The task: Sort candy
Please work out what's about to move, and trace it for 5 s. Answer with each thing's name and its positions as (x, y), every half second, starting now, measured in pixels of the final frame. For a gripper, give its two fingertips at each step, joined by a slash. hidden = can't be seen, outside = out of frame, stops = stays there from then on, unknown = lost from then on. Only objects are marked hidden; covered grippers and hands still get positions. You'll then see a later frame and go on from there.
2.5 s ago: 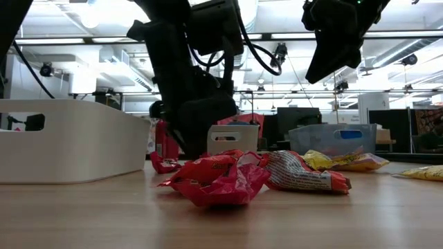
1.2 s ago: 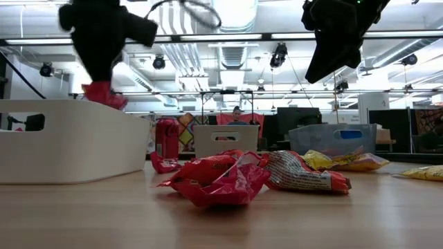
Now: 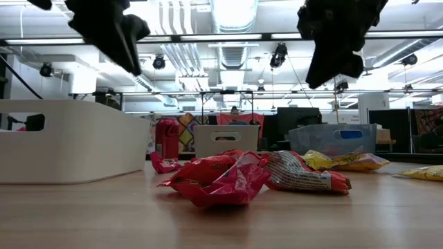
robot's left gripper: (137, 71)/(132, 70) (150, 25)/(145, 20) (161, 14)/(160, 12) (162, 17)/(161, 15) (162, 18)/(160, 16) (161, 19)/(160, 16) (161, 19)/(160, 16) (162, 18)/(161, 15) (163, 14)/(163, 10) (163, 14)/(163, 9) (166, 27)/(167, 22)
robot's right gripper: (311, 85)/(313, 89) (407, 125)/(410, 127) outside outside outside outside outside (411, 102)/(412, 103) (318, 106)/(319, 106) (327, 119)/(331, 118) (311, 114)/(320, 114)

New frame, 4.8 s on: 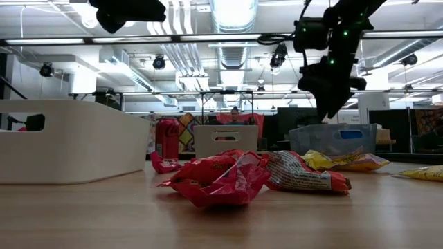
red-orange candy packet: hidden hidden hidden hidden hidden hidden hidden (38, 10) (120, 8) (208, 14) (241, 16)
robot's left gripper: (164, 18)/(165, 13) (169, 39)/(170, 35) (115, 4)/outside outside outside outside outside outside outside (217, 26)/(217, 26) (239, 23)/(239, 23)
robot's right gripper: (320, 118)/(328, 116) (305, 104)/(312, 107) (315, 86)/(315, 92) (316, 80)/(315, 88) (312, 78)/(312, 86) (312, 78)/(311, 85) (309, 76)/(309, 84) (308, 75)/(306, 83) (258, 22)/(254, 34) outside outside/(248, 4)

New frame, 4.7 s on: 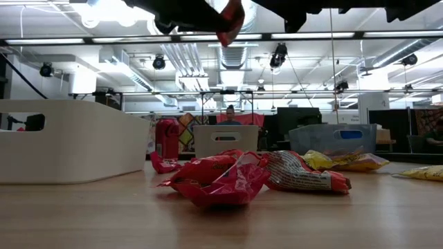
red-orange candy packet: (230, 19) (248, 14) (257, 24) (263, 50) (324, 104) hidden hidden hidden hidden hidden hidden
robot's left gripper: (228, 26)/(228, 26) (244, 21)/(245, 21) (249, 17)/(250, 15) (219, 39)/(224, 34) (194, 32)/(197, 28) (196, 44)/(199, 41) (195, 58)/(199, 57) (193, 60)/(196, 59) (190, 64)/(193, 63) (182, 72)/(184, 73) (167, 75)/(168, 78)
robot's right gripper: outside outside/(248, 7) (247, 3)/(247, 4) (259, 49)/(259, 49) (317, 102)/(319, 101) (318, 109)/(326, 106) (312, 106)/(317, 108) (293, 88)/(299, 96) (279, 144)/(290, 144) (281, 171)/(291, 164) (287, 161)/(287, 161)

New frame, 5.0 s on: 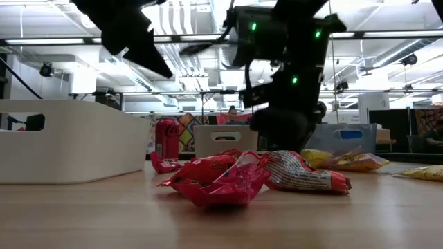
yellow candy packet: (311, 159) (272, 74) (246, 6) hidden hidden (237, 3) (243, 28) (237, 33) (232, 28) (231, 85) (230, 126)
robot's left gripper: (168, 74)/(169, 77) (191, 30)/(185, 20) outside outside (228, 1)/outside outside (231, 42)/(231, 41) (228, 44)/(228, 44) (222, 39)/(223, 37) (172, 49)/(175, 47) (156, 47)/(159, 44)
robot's right gripper: (287, 164)/(287, 164) (253, 64)/(253, 64) outside outside outside outside outside (247, 25)/(247, 42) (236, 28)/(236, 29) (235, 73)/(235, 73) (233, 130)/(233, 130)

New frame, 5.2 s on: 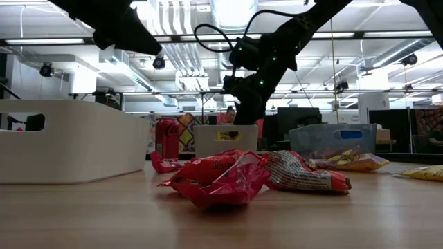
red candy packet with white label: (302, 174) (302, 174) (302, 174) (302, 174) (302, 174) (302, 174) (301, 174) (310, 145) (316, 93) (320, 128) (322, 145)
robot's left gripper: (157, 53)/(160, 51) (158, 57)/(161, 55) (162, 67)/(165, 65) (170, 78)/(173, 78) (176, 58)/(179, 58) (170, 54)/(171, 54) (169, 55)/(170, 54) (169, 55)/(171, 54) (167, 54)/(167, 51) (168, 51)/(169, 47) (168, 50)/(169, 44)
robot's right gripper: (232, 133)/(232, 133) (233, 131)/(235, 130) (270, 83)/(270, 88) (329, 70)/(324, 79) (316, 113)/(317, 126) (296, 159)/(303, 169) (293, 173)/(297, 178) (304, 142)/(304, 143) (314, 85)/(314, 85) (322, 115)/(322, 115) (316, 133)/(322, 133)

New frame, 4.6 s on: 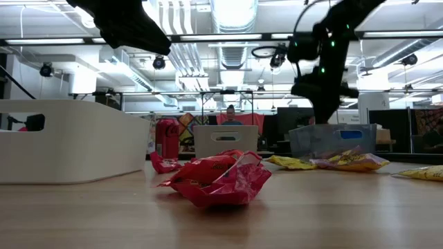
red candy packet with white label: (321, 139) (322, 146) (323, 150) stops
robot's left gripper: (168, 51)/(169, 47) (169, 42)/(170, 36) (123, 14)/outside outside outside outside outside outside outside outside outside
robot's right gripper: (318, 125)/(320, 125) (312, 129)/(318, 129) (291, 87)/(296, 91) (300, 71)/(302, 77) (307, 61)/(307, 69) (310, 55)/(310, 64) (312, 53)/(312, 62) (313, 52)/(313, 61) (313, 53)/(313, 61) (300, 38)/(296, 47) outside

